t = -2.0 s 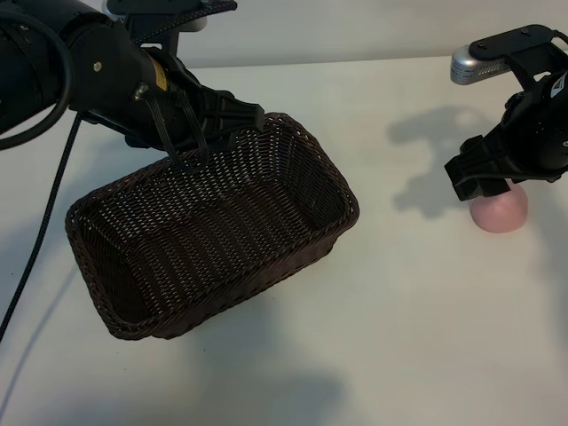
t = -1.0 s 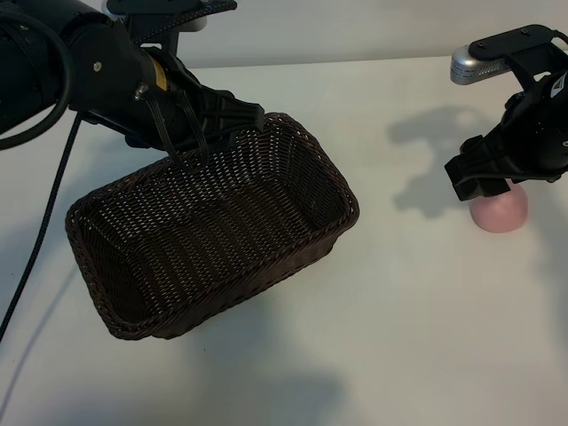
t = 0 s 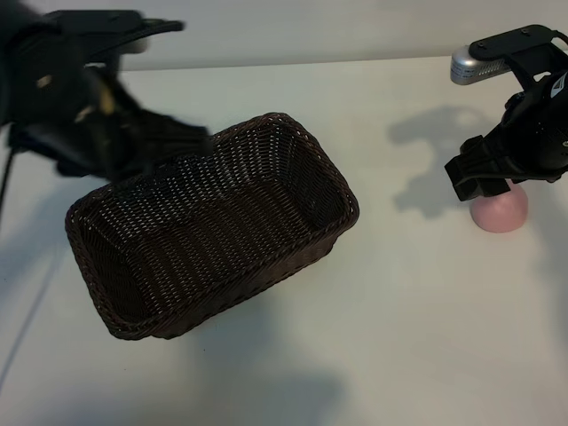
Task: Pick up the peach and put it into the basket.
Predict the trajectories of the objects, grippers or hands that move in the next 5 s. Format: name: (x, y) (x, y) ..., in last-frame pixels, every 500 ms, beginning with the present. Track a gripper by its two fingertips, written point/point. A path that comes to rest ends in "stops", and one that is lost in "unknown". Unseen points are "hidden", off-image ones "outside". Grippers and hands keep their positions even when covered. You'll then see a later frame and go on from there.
dark brown wicker basket: (212, 225) (212, 225) (212, 225) (212, 225) (212, 225) (212, 225) (217, 224) (224, 221) (230, 219) (244, 222) (244, 220)
left gripper: (172, 171)/(151, 178) (77, 232)/(54, 239) (84, 251)/(40, 272) (92, 268)/(27, 300) (105, 267)/(35, 298) (116, 264)/(44, 293) (120, 263)/(63, 285) (122, 262)/(85, 276) (123, 261)/(108, 267) (127, 251)/(114, 255) (120, 240)/(106, 244)

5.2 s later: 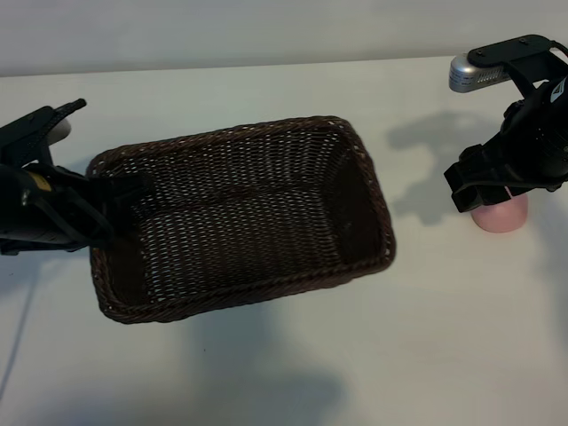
dark brown wicker basket: (241, 218) (241, 181) (272, 171) (305, 162) (312, 169) stops
left gripper: (115, 237)/(102, 241) (109, 187)/(94, 191) (150, 169)/(136, 172) (195, 154)/(182, 155) (205, 165)/(191, 167) (206, 166)/(192, 168) (227, 160)/(148, 178) (181, 143)/(102, 155) (129, 125)/(57, 130) outside outside

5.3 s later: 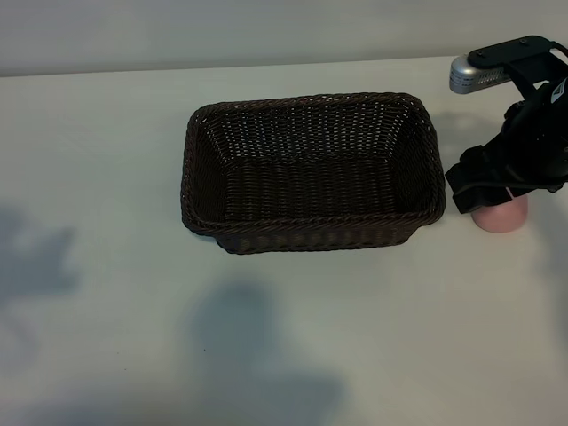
pink peach: (499, 206) (499, 206) (499, 206) (499, 206) (499, 206) (499, 206) (499, 206) (500, 206) (502, 207) (516, 167) (511, 121)
right gripper: (476, 207)/(491, 204) (476, 207)/(491, 204) (476, 207)/(491, 204) (476, 207)/(492, 204) (479, 204)/(505, 198) (486, 192)/(542, 179) (486, 191)/(542, 183) (487, 197)/(529, 197) (496, 192)/(512, 206) (513, 148)/(520, 167) (512, 100)/(517, 120)

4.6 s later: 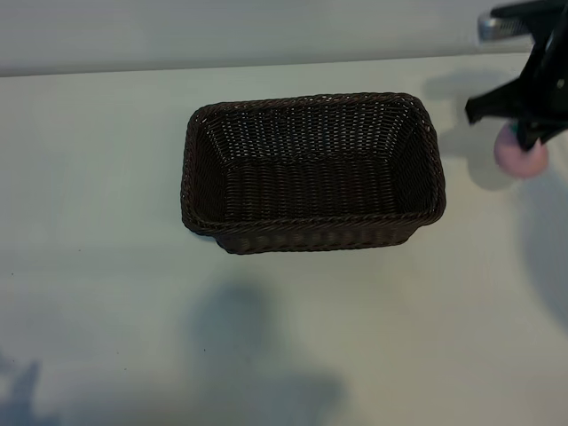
pink peach: (521, 150) (507, 109) (419, 124) (364, 141) (359, 175) (361, 182) (362, 189) (364, 194) stops
right gripper: (519, 130)/(526, 150) (509, 89)/(513, 108) (417, 104)/(425, 123) (363, 121)/(370, 140) (358, 149)/(366, 165) (361, 129)/(384, 133) (365, 108)/(402, 102) (368, 91)/(417, 76) outside outside outside

